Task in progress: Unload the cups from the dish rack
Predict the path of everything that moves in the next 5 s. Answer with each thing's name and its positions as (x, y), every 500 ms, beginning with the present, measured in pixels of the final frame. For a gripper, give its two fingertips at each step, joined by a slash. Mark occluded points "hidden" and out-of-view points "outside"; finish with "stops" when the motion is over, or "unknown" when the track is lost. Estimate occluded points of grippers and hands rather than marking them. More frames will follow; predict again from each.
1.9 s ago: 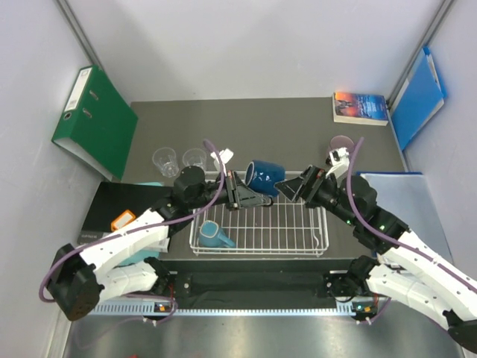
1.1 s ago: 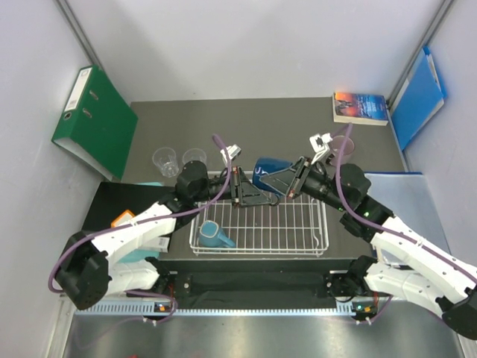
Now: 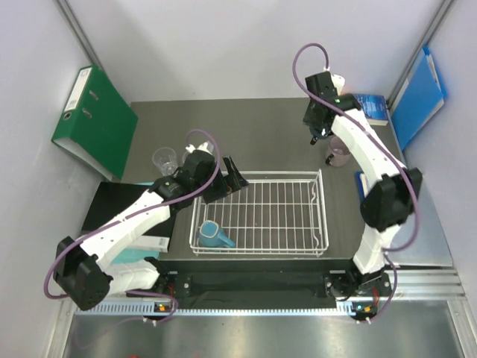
dark blue mug: (320, 128) (313, 133) (310, 146) (310, 153) stops
robot's left gripper: (226, 194)/(248, 184) (221, 195)/(243, 185) (219, 198)/(242, 189) (219, 201)/(242, 192) (218, 197)/(241, 189) (200, 179)/(226, 171) (179, 187)/(207, 180) (179, 191)/(206, 182) (178, 197)/(204, 187) stops
robot's right gripper: (309, 124)/(312, 124) (301, 131)/(304, 131) (298, 147)/(300, 147) (298, 155)/(301, 155) (291, 141)/(303, 145) (292, 123)/(309, 126) (248, 212)/(264, 205) (227, 242)/(244, 226) (225, 256)/(238, 237) (211, 256)/(223, 237) (219, 238)/(229, 226)

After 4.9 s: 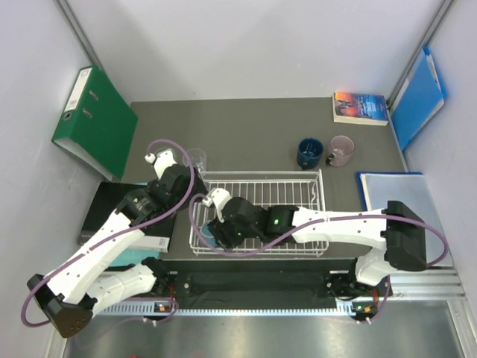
light blue mug: (214, 235) (214, 235) (214, 233) (217, 228) (230, 217) (259, 190) (262, 181) (265, 176) (264, 178) (262, 175) (258, 146)
robot's left gripper: (179, 200)/(205, 189) (180, 200)/(206, 190) (176, 204)/(202, 194) (176, 206)/(202, 196) (181, 204)/(207, 195) (204, 191)/(227, 180) (242, 170)/(255, 163) (259, 177)/(264, 172) (270, 176)/(270, 176) (267, 171)/(267, 171) (268, 144)/(270, 143)
robot's right gripper: (217, 241)/(227, 228) (223, 242)/(231, 231) (222, 244)/(228, 236) (225, 242)/(227, 240) (240, 235)/(242, 233) (267, 198)/(269, 197) (259, 199)/(260, 198) (260, 197)/(261, 196) (260, 199)/(260, 198) (266, 198)/(275, 193) (280, 197)/(296, 193)

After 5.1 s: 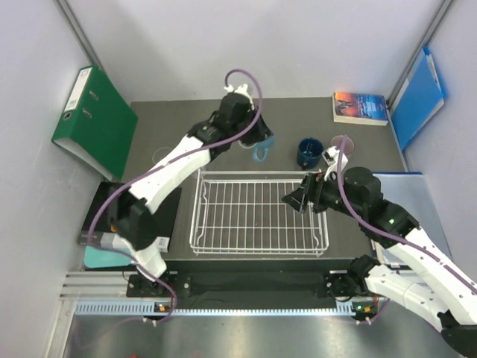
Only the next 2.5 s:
light blue mug: (257, 140) (249, 141) (242, 148) (244, 153) stops
robot's left gripper: (268, 135)/(270, 134) (249, 147)/(252, 147) (248, 149)/(250, 148) (252, 154)/(255, 153) (244, 151)/(260, 149) (231, 125)/(258, 121)
robot's right gripper: (283, 197)/(300, 194) (292, 199)/(311, 197) (292, 198)/(311, 197) (291, 203)/(309, 202) stops

